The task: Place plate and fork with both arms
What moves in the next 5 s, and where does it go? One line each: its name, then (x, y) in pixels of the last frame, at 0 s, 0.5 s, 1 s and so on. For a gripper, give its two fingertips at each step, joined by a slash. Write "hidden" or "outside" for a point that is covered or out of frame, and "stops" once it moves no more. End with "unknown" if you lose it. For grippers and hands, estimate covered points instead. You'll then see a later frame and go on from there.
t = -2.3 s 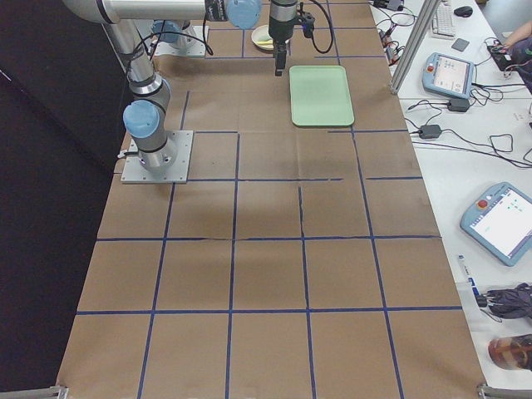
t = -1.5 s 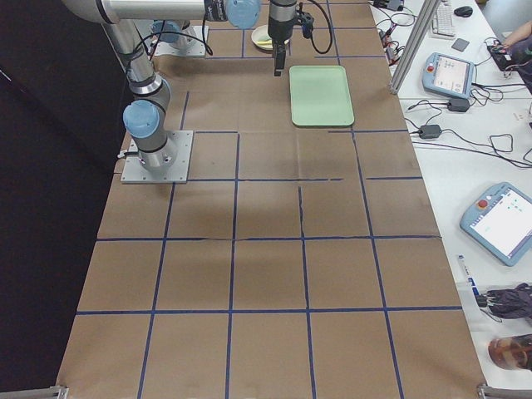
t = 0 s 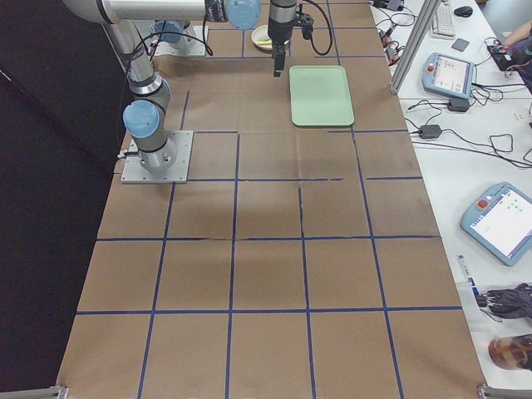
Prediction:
white round plate: (270, 37) (270, 37) (270, 37) (270, 37) (270, 37) (270, 37) (270, 37) (274, 39) (281, 43) (289, 46) (299, 54)
yellow plastic fork: (271, 42) (271, 42) (271, 42) (271, 42) (271, 42) (271, 42) (271, 42) (275, 43) (282, 46) (290, 50) (300, 58)
pale green spoon: (269, 37) (269, 37) (269, 37) (269, 37) (269, 37) (269, 37) (269, 37) (273, 38) (281, 41) (288, 45) (299, 53)
robot's left gripper: outside outside outside/(259, 1) (262, 3)/(262, 12) (269, 15)/(269, 23) (270, 21)/(270, 27) (271, 26)/(271, 28) (273, 27)/(273, 27) (275, 24)/(275, 25) (281, 28)/(281, 28) (300, 41)/(300, 41)

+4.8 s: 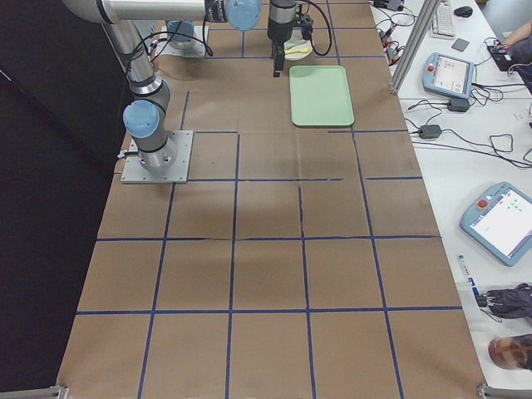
white round plate: (293, 48) (306, 62) (320, 75) (326, 83) (325, 85) stops
yellow plastic fork: (294, 52) (308, 66) (321, 81) (327, 89) (326, 92) stops
pale green spoon: (293, 47) (306, 60) (320, 74) (326, 82) (325, 84) stops
robot's left gripper: (290, 33)/(290, 33) (312, 54)/(312, 54) (321, 65)/(321, 66) (322, 70)/(322, 70) (321, 73)/(321, 73) (320, 74)/(320, 74) (319, 73)/(319, 76) (311, 47)/(313, 55) outside/(282, 10) outside outside
robot's right gripper: (275, 59)/(276, 76) (275, 59)/(276, 76) (275, 59)/(276, 76) (275, 59)/(276, 76) (275, 59)/(276, 76) (275, 59)/(276, 76) (275, 59)/(276, 76) (275, 59)/(276, 76) (275, 59)/(276, 76) (278, 58)/(279, 75) (292, 54)/(293, 70)

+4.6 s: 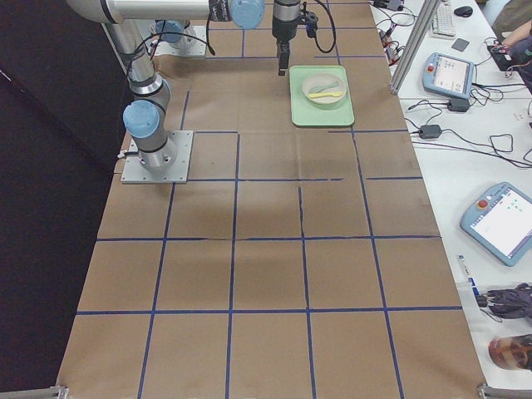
robot's right gripper: (280, 58)/(281, 75) (298, 51)/(299, 66) (314, 45)/(317, 59) (321, 56)/(324, 70) (322, 74)/(324, 84) (325, 83)/(327, 91) (326, 87)/(327, 95) (325, 90)/(326, 98) stops

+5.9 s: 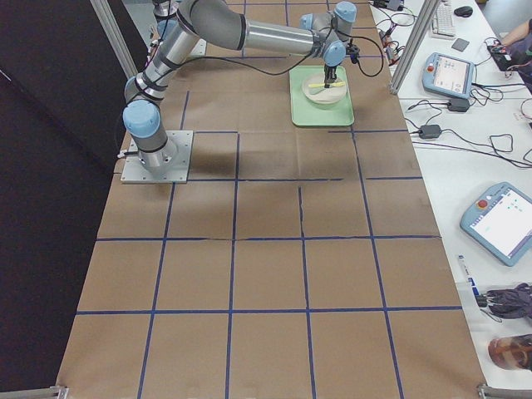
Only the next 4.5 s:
yellow plastic fork: (327, 85) (326, 96) (326, 108) (326, 116) stops
robot's right gripper: (326, 84)/(326, 87) (326, 94)/(326, 97) (325, 109)/(325, 112) (328, 108)/(328, 115) (329, 91)/(329, 105) (316, 72)/(318, 87) (297, 58)/(299, 74) (273, 60)/(274, 77) stops

